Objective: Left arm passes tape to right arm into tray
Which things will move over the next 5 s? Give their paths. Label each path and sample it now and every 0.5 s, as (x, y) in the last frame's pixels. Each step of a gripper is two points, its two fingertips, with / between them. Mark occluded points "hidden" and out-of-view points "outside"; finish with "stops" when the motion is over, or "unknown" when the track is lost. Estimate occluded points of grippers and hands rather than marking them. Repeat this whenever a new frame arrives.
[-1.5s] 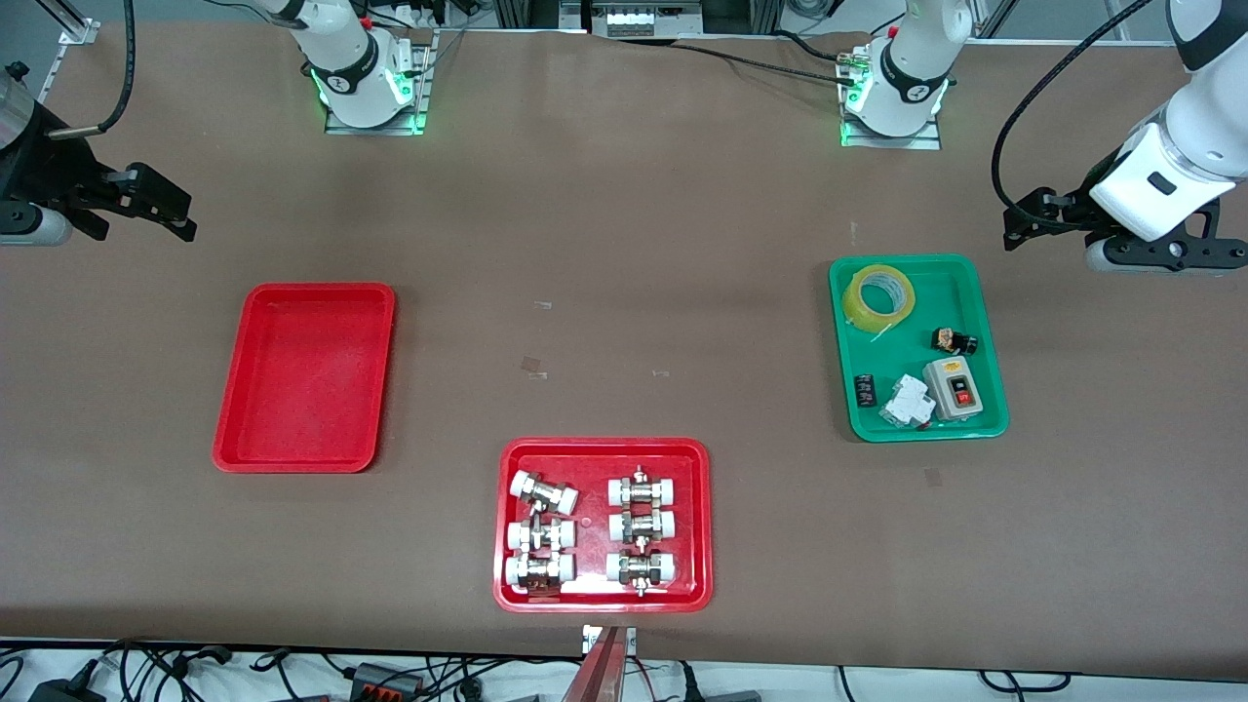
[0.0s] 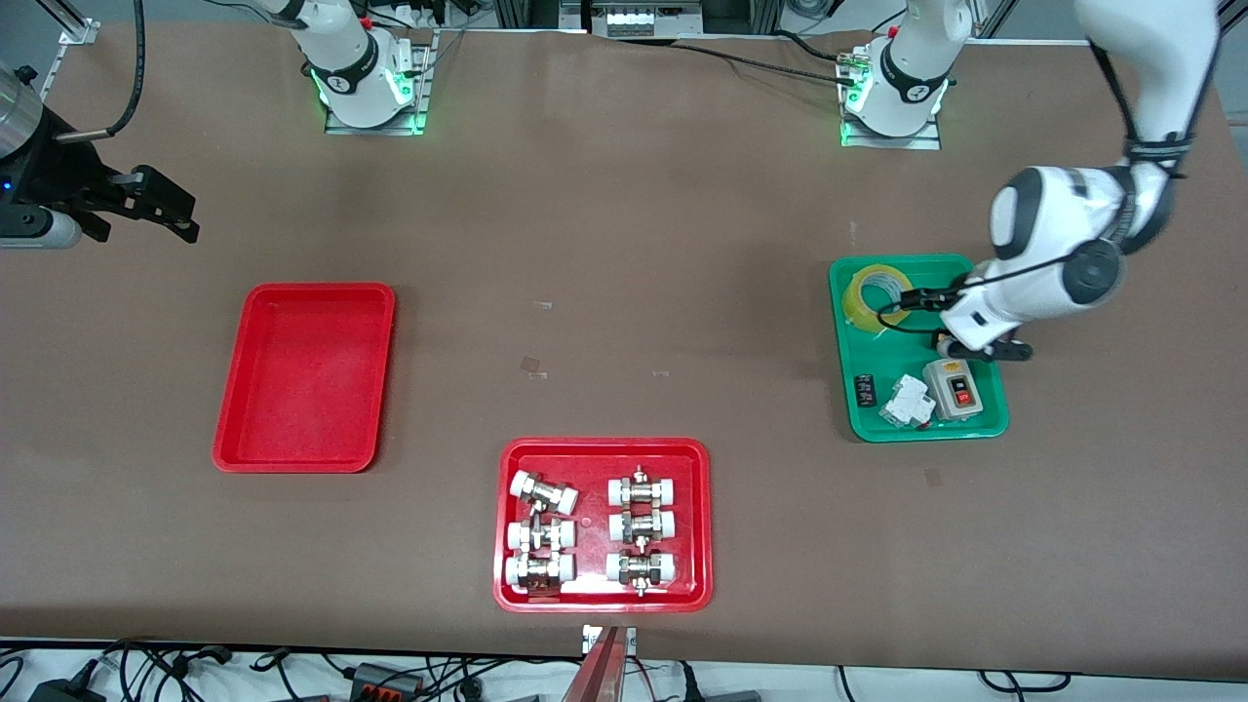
yellow tape roll: (879, 296) (879, 296) (884, 295) (890, 287) (836, 284) (712, 318) (630, 329) (558, 342) (525, 352) stops
robot's left gripper: (904, 305)/(955, 307) (885, 300)/(931, 302) (898, 301)/(911, 302) (935, 291)/(947, 292) (867, 274)/(882, 279) (701, 332)/(714, 332) (605, 322)/(616, 316) (581, 320)/(589, 311) (536, 332)/(542, 322) stops
robot's right gripper: (109, 234)/(191, 235) (110, 234)/(192, 236) (110, 234)/(192, 236) (110, 234)/(192, 236) (113, 235)/(194, 237) (134, 242)/(211, 244) (214, 250)/(278, 244) (383, 306)/(426, 292) (462, 359)/(502, 350) (473, 366)/(513, 355) (495, 369)/(520, 358)

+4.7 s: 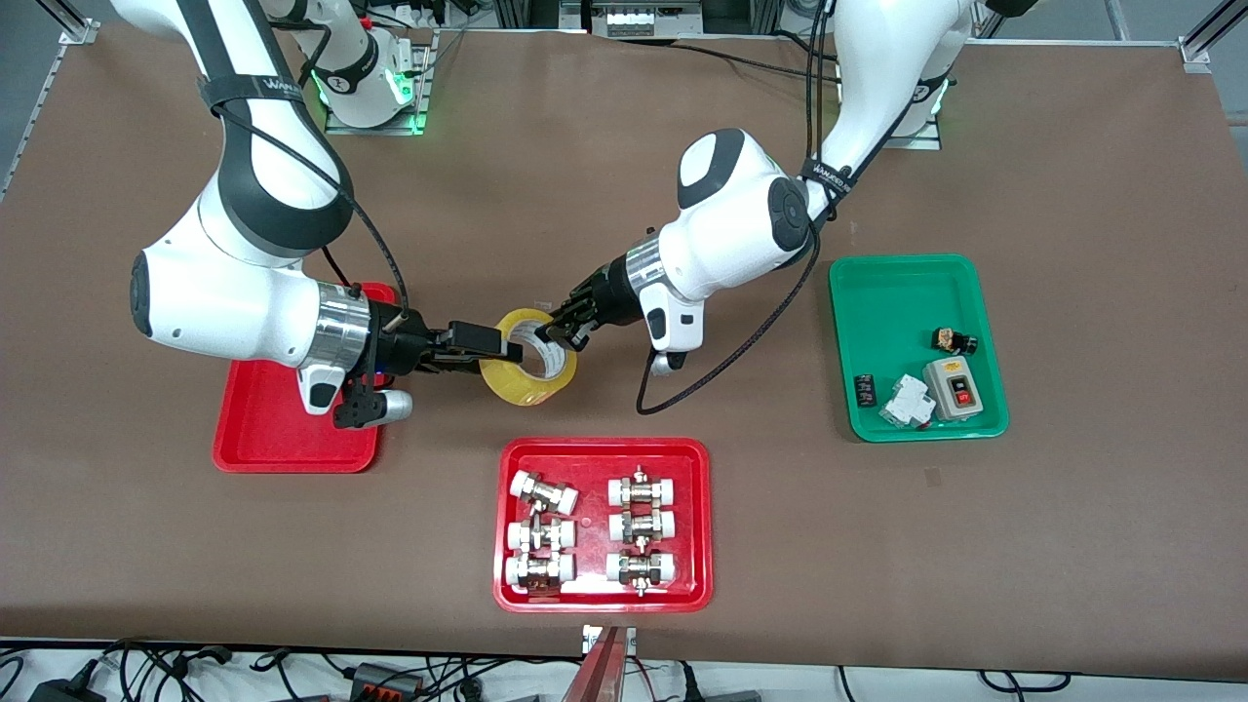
yellow tape roll: (528, 357) (528, 359) (519, 368) (396, 382) (378, 381) (362, 379) (345, 377) (329, 376) (314, 374) stops
robot's left gripper: (538, 335)/(544, 325) (538, 337)/(544, 327) (575, 387)/(592, 345) (788, 373)/(831, 331) (913, 335)/(977, 321) (913, 335)/(977, 321) (938, 333)/(1004, 325) (968, 316)/(1039, 314) (1029, 274)/(1106, 269) (1020, 253)/(1091, 249) (1016, 247)/(1089, 243)
robot's right gripper: (480, 366)/(519, 355) (495, 369)/(520, 358) (486, 376)/(511, 365) (362, 387)/(380, 378) (310, 369)/(324, 359) (304, 362)/(315, 350) (264, 389)/(294, 361) (191, 384)/(245, 355) (157, 288)/(228, 277) (141, 238)/(215, 233) (122, 249)/(197, 246)

